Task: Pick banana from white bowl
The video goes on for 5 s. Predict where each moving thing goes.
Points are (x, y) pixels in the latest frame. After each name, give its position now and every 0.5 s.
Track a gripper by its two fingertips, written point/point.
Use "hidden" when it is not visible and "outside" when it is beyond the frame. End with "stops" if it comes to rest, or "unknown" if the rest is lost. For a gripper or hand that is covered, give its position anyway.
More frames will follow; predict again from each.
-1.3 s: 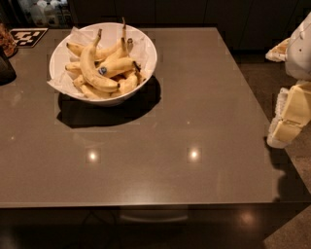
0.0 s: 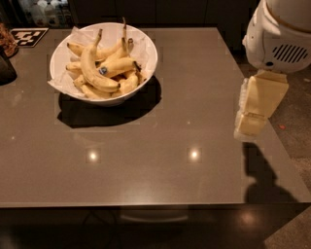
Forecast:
robot gripper with tan fingers: (244, 138)/(244, 44) (226, 134)/(226, 43) (207, 129)/(208, 42) (190, 124)/(191, 40) (184, 120)/(187, 36) (134, 97)/(142, 24) (116, 86)/(125, 18) (91, 90)/(115, 20) (74, 94)/(102, 27) (68, 95)/(97, 36) (70, 92)/(99, 41)

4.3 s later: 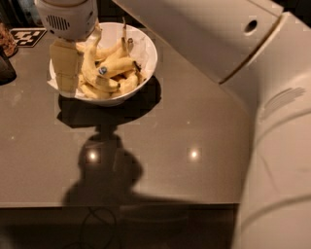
curved yellow banana: (93, 68) (93, 68) (93, 68) (93, 68) (93, 68) (93, 68) (93, 68) (90, 71) (86, 74) (83, 73) (84, 61)
robot gripper with tan fingers: (68, 96)/(97, 34) (70, 93)/(99, 39) (73, 91)/(100, 45) (77, 89)/(101, 51) (80, 90)/(101, 58) (82, 91)/(102, 64) (85, 93)/(102, 71) (86, 92)/(100, 73) (88, 92)/(98, 75) (90, 89)/(96, 73) (98, 80)/(103, 61)

